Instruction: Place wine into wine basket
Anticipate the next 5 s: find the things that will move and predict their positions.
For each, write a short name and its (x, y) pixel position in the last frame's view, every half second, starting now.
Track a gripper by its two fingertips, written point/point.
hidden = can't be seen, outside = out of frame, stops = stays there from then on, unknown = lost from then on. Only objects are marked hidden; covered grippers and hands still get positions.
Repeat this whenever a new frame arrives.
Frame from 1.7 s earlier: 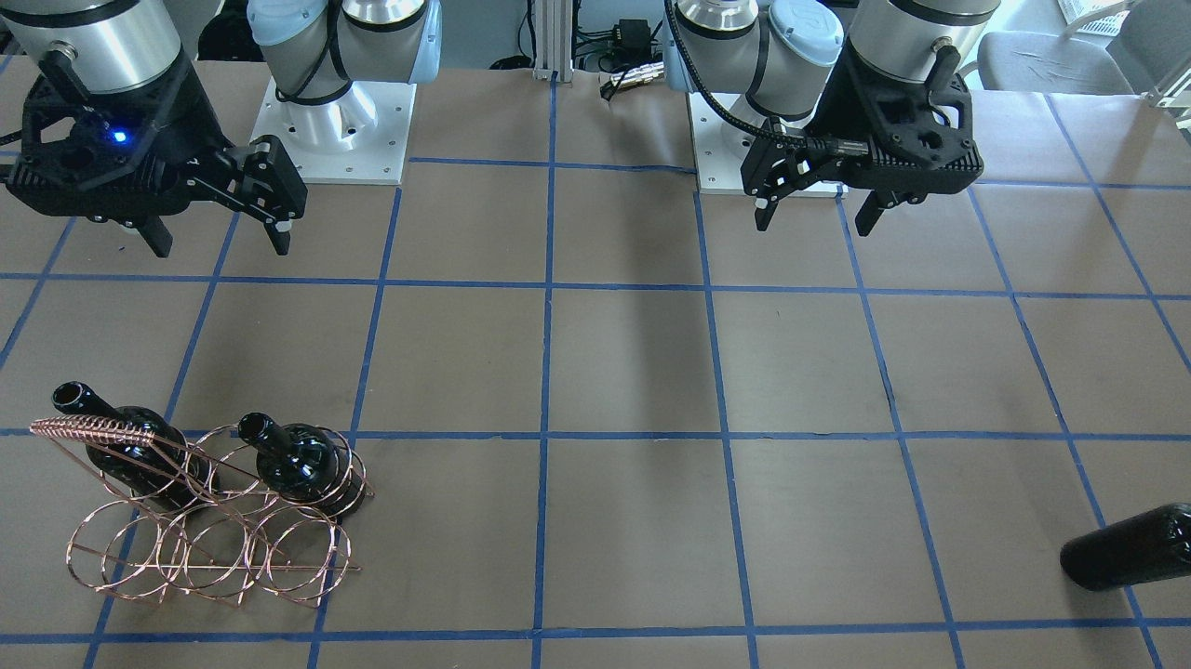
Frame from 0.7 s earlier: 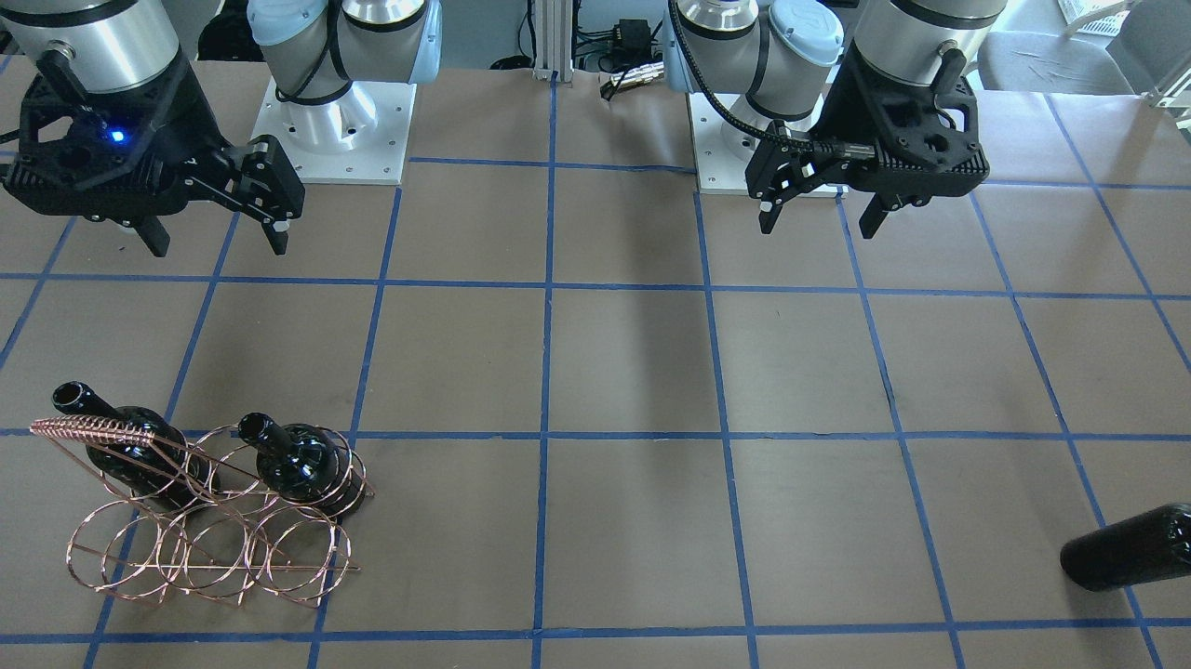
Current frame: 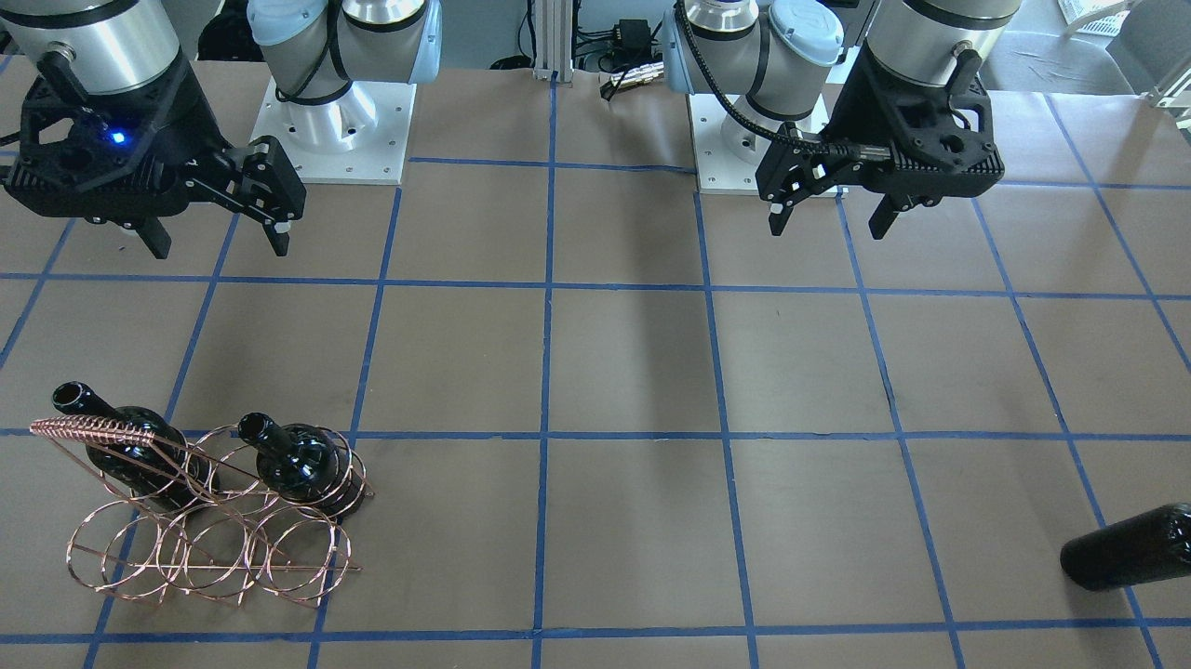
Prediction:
dark wine bottle: (1143, 544) (1143, 544) (1143, 544) (1143, 544) (1143, 544) (1143, 544) (1143, 544) (1143, 544) (1142, 544) (1134, 538) (1110, 529)
robot's left gripper: (871, 233)/(779, 230) (888, 240)/(795, 234) (1069, 270)/(978, 264) outside/(1139, 348) outside outside outside outside outside outside outside/(1189, 517)

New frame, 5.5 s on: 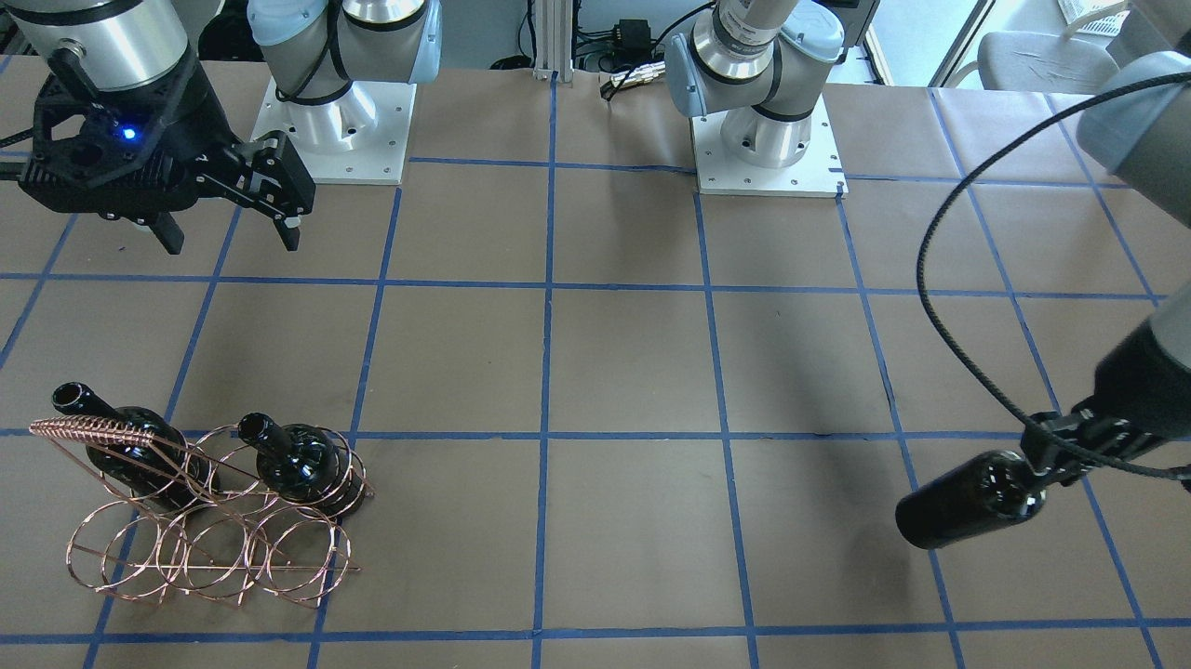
dark wine bottle: (975, 498) (894, 457) (813, 417) (732, 376) (716, 378) stops
robot's left gripper: (1069, 480)/(1039, 484) (878, 405)/(849, 410) (785, 352)/(758, 357) (765, 346)/(739, 352) (756, 354)/(731, 360) (758, 347)/(718, 355) (787, 307)/(707, 319) (922, 278)/(829, 288) (1037, 261)/(942, 266) (1084, 262)/(991, 263) (1084, 262)/(992, 262)
robot's right gripper: (289, 241)/(180, 243) (289, 241)/(180, 243) (289, 241)/(180, 243) (289, 241)/(180, 243) (289, 241)/(180, 243) (289, 241)/(180, 243) (289, 240)/(180, 242) (325, 239)/(220, 237) (512, 272)/(411, 263) (687, 312)/(593, 299) (760, 322)/(681, 309)

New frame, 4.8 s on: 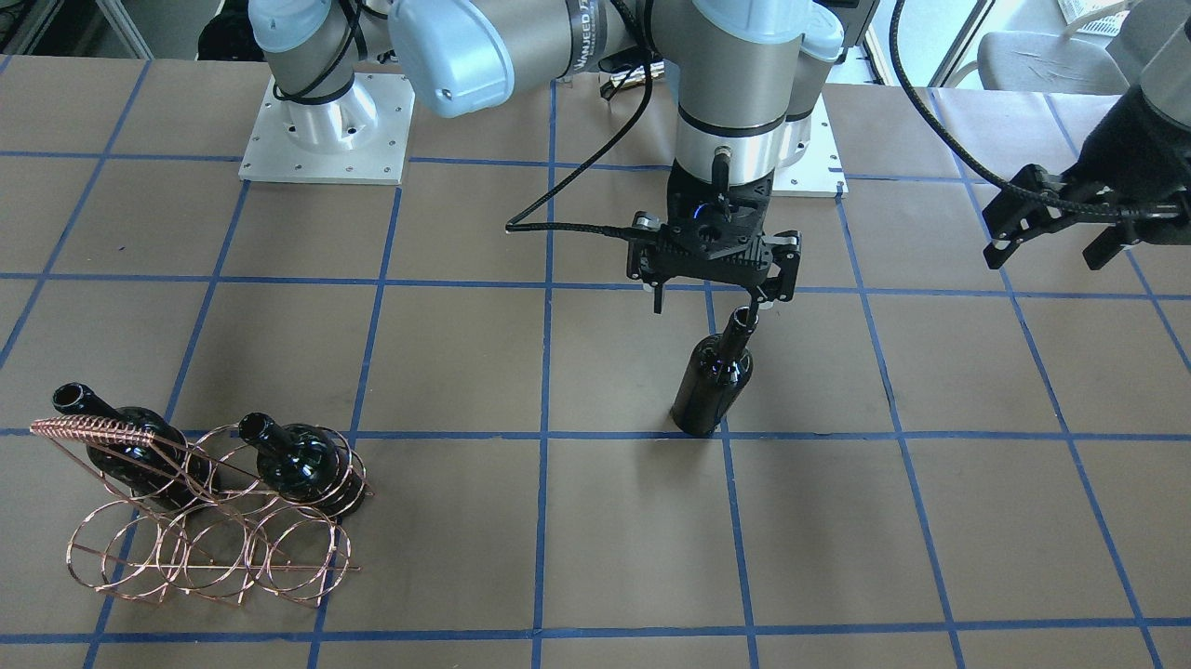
dark wine bottle: (715, 379) (715, 379) (715, 379) (715, 379) (718, 379) (685, 365) (561, 355) (392, 349) (239, 347) (213, 377) (186, 406)
robot's left gripper: (1085, 262)/(993, 262) (1080, 260)/(989, 260) (1095, 251)/(1002, 253) (1121, 241)/(1029, 247) (1142, 229)/(1050, 238) (1171, 212)/(1076, 228) (1175, 211)/(1081, 228) (1171, 212)/(1077, 229) (1168, 209)/(1075, 226) (1128, 219)/(1039, 232) (1012, 230)/(924, 240)
robot's right gripper: (742, 322)/(656, 307) (769, 321)/(693, 310) (769, 325)/(700, 320) (760, 333)/(718, 331) (754, 333)/(724, 332) (734, 319)/(703, 318) (595, 287)/(562, 286) (390, 257)/(353, 257) (205, 273)/(164, 277) (142, 298)/(100, 303) (126, 337)/(83, 344)

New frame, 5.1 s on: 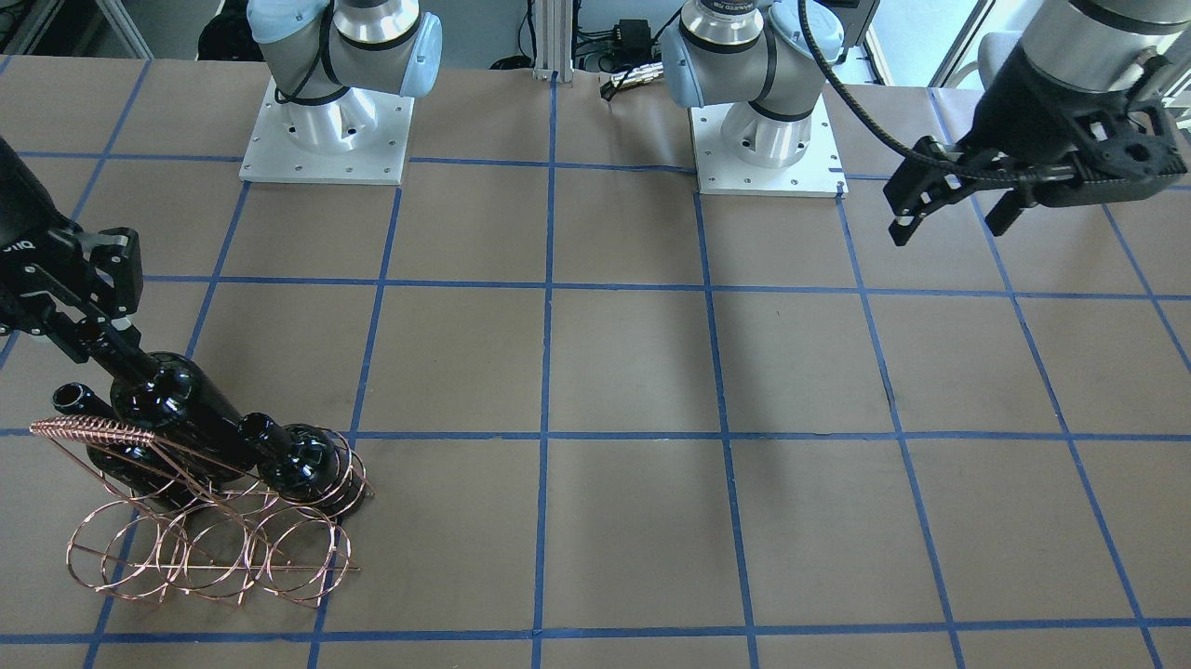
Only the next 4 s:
dark wine bottle: (182, 411) (186, 421) (192, 431) (204, 443) (216, 453) stops
robot's left gripper: (990, 230)/(902, 239) (889, 230)/(800, 239) (855, 229)/(767, 234) (856, 225)/(764, 221) (855, 218)/(764, 214) (862, 219)/(771, 215) (860, 218)/(769, 214) (856, 217)/(765, 213) (870, 202)/(778, 199)
robot's right gripper: (126, 341)/(83, 348) (124, 359)/(80, 368) (128, 367)/(85, 375) (148, 384)/(108, 392) (173, 411)/(136, 419) (193, 403)/(114, 420) (187, 312)/(74, 320) (242, 206)/(135, 200) (255, 186)/(151, 177)

